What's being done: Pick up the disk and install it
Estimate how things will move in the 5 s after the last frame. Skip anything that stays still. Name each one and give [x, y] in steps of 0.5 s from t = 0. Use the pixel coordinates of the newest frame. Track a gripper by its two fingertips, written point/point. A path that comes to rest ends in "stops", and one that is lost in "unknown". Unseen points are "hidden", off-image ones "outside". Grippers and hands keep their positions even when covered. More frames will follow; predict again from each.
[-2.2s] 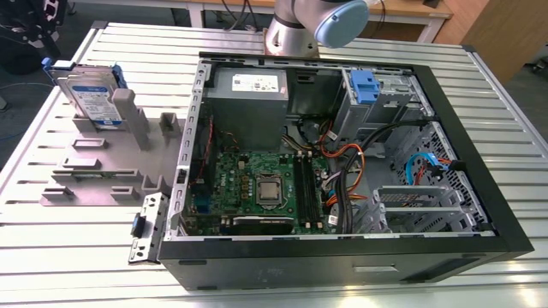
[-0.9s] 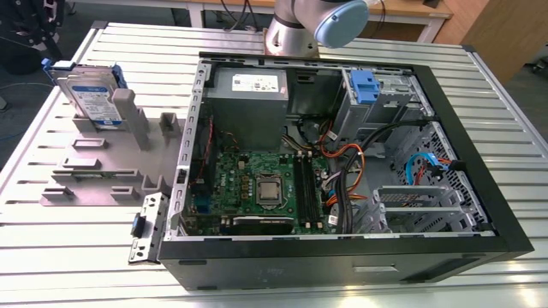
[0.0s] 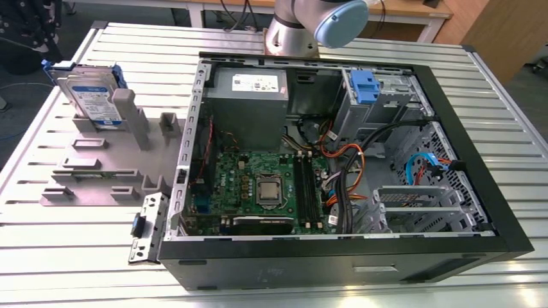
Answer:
black robot gripper: [56, 62]/[61, 58] [54, 64]/[63, 54] [52, 67]/[65, 51] [50, 70]/[68, 47] [53, 72]/[70, 51] [55, 75]/[72, 54] [58, 77]/[74, 57] [60, 80]/[76, 60] [63, 83]/[77, 63] [65, 85]/[78, 65] [66, 86]/[79, 66]

